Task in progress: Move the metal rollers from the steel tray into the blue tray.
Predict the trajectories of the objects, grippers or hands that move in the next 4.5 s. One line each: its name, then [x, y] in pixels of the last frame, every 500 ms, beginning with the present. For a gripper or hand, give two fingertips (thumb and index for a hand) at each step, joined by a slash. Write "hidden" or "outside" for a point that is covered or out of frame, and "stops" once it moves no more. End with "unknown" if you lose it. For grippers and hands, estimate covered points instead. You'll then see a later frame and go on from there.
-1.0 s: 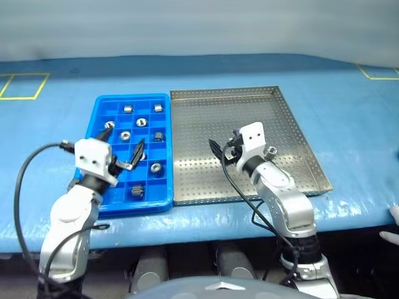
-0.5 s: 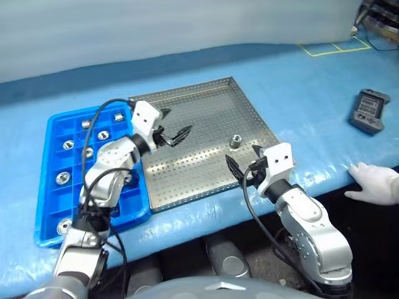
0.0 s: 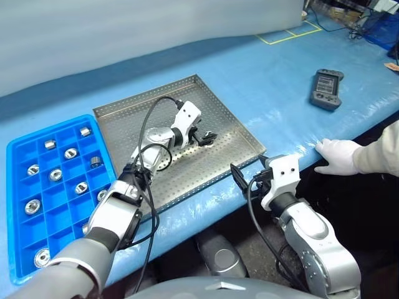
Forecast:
metal roller: [208, 138] [200, 133] [186, 133] [154, 148] [122, 162] [112, 168] hidden hidden hidden hidden
left gripper: [201, 121]/[217, 135] [196, 129]/[210, 138] [181, 132]/[193, 137] [148, 147]/[162, 150] [115, 162]/[131, 163] [107, 164]/[125, 167] [114, 157]/[136, 161] [120, 150]/[147, 156] [123, 146]/[152, 153] [123, 146]/[152, 153]
right gripper: [231, 164]/[259, 155] [226, 162]/[254, 152] [213, 160]/[239, 148] [190, 163]/[212, 147] [166, 167]/[185, 146] [162, 166]/[180, 144] [176, 162]/[195, 143] [189, 158]/[209, 141] [194, 156]/[215, 141] [194, 157]/[214, 142]
white-gloved human hand: [315, 169]/[315, 146] [323, 203]/[321, 179] [347, 263]/[343, 235] outside outside outside outside outside outside outside

